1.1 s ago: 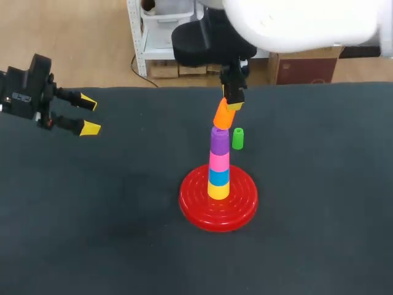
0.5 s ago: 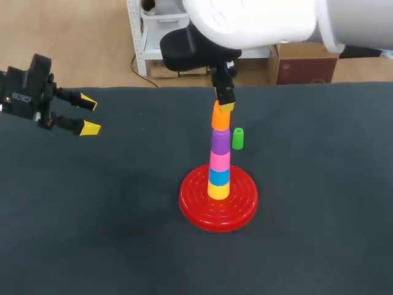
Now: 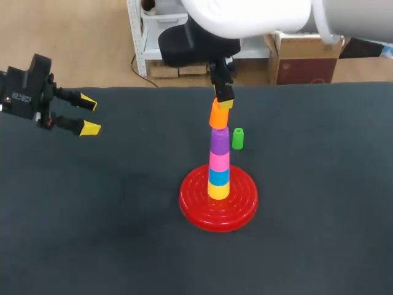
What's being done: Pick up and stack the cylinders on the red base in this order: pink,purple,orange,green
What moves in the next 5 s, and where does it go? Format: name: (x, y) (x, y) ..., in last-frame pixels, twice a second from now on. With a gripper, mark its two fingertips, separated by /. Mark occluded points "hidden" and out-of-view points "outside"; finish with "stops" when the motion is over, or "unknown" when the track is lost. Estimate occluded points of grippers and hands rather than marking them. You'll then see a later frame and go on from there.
orange cylinder: (220, 113) (224, 119) (222, 120) (221, 123) stops
robot's right gripper: (225, 107)/(222, 98) (230, 112)/(227, 103) (225, 111)/(222, 102) (226, 116)/(222, 107) (218, 115)/(215, 106) (242, 104)/(241, 71) (249, 114)/(259, 86) (241, 127)/(251, 103) (231, 140)/(241, 117) (234, 142)/(245, 119) (237, 143)/(247, 121)

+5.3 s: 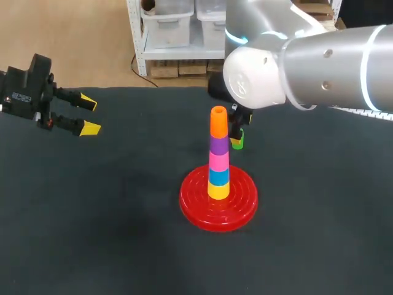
green cylinder: (238, 138) (238, 138) (238, 134) (238, 113) (237, 102) (236, 92) (230, 94) (225, 101) (223, 103) (219, 102) (224, 103)
robot's right gripper: (237, 142)/(246, 123) (236, 143)/(244, 126) (239, 135)/(241, 129) (238, 106)/(241, 99) (235, 77)/(233, 67) (242, 84)/(236, 74) (236, 86)/(228, 77) (229, 97)/(222, 89) (226, 97)/(220, 90) (223, 94)/(217, 87) (229, 100)/(223, 93)

